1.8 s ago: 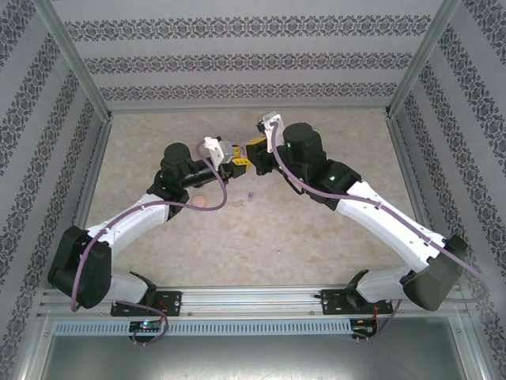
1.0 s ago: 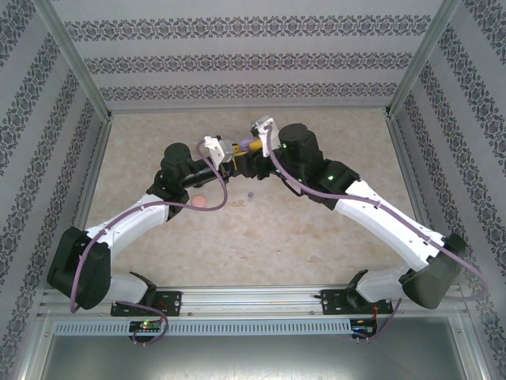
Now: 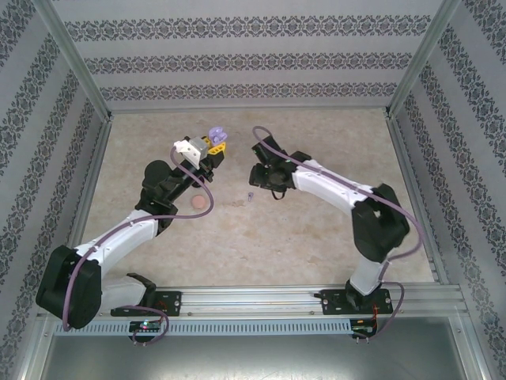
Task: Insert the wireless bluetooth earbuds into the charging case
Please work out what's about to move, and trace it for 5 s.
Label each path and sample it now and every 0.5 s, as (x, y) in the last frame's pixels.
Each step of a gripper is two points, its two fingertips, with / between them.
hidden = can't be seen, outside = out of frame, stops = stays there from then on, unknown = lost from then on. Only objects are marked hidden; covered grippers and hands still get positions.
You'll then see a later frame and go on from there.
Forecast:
purple charging case: (217, 135) (207, 133) (205, 135) (204, 135) (204, 135) (207, 136) (215, 139) (224, 143) (239, 145) (246, 145) (246, 145)
purple earbud: (216, 139) (206, 138) (203, 139) (203, 139) (203, 139) (205, 140) (213, 143) (222, 147) (236, 148) (243, 148) (243, 148)
robot's left gripper: (220, 139)/(224, 142) (210, 137)/(215, 140) (208, 139)/(212, 142) (207, 138)/(212, 141) (207, 138)/(212, 141) (208, 138)/(212, 141) (212, 143)/(216, 146) (224, 145)/(227, 150) (242, 150)/(244, 154) (250, 149)/(252, 154) (250, 149)/(252, 154)
robot's right gripper: (256, 180)/(270, 183) (247, 187)/(258, 190) (248, 190)/(258, 192) (248, 192)/(256, 193) (247, 193)/(255, 194) (250, 194)/(254, 195) (253, 180)/(256, 181) (261, 140)/(264, 141) (264, 129)/(268, 129) (255, 133)/(258, 134) (249, 137)/(252, 138)

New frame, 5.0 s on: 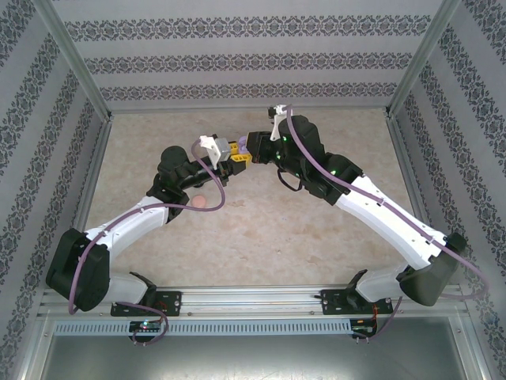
purple charging case: (246, 145) (246, 145) (246, 145) (246, 145) (249, 152) (252, 158) (255, 168) hidden hidden hidden hidden
robot's left gripper: (250, 149)/(252, 154) (249, 149)/(252, 154) (248, 149)/(251, 154) (247, 147)/(250, 152) (251, 156)/(253, 161) (255, 163)/(257, 168) (256, 169)/(258, 172) (255, 190)/(258, 190) (249, 193)/(253, 193) (241, 194)/(254, 193) (222, 187)/(245, 187)
robot's right gripper: (249, 138)/(252, 138) (248, 139)/(251, 139) (246, 143)/(251, 142) (256, 124)/(271, 126) (246, 131)/(247, 131) (253, 151)/(253, 151) (296, 171)/(302, 173) (301, 183)/(312, 187) (300, 183)/(314, 186) (299, 175)/(316, 179) (302, 171)/(325, 177)

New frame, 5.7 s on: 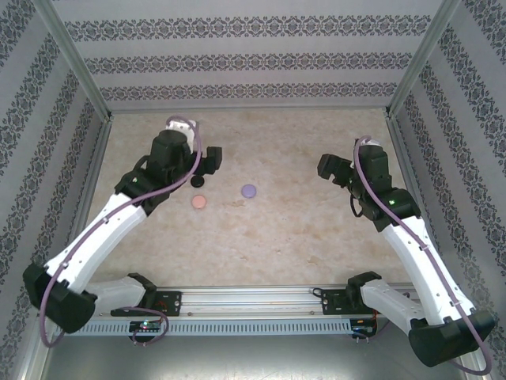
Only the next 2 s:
robot's left gripper: (184, 145)/(216, 150) (156, 164)/(187, 170) (146, 179)/(176, 181) (153, 181)/(180, 184) (157, 178)/(183, 182)
robot's right gripper: (327, 161)/(356, 170) (346, 163)/(376, 171) (343, 169)/(372, 175) (333, 175)/(361, 178) (329, 173)/(357, 174)

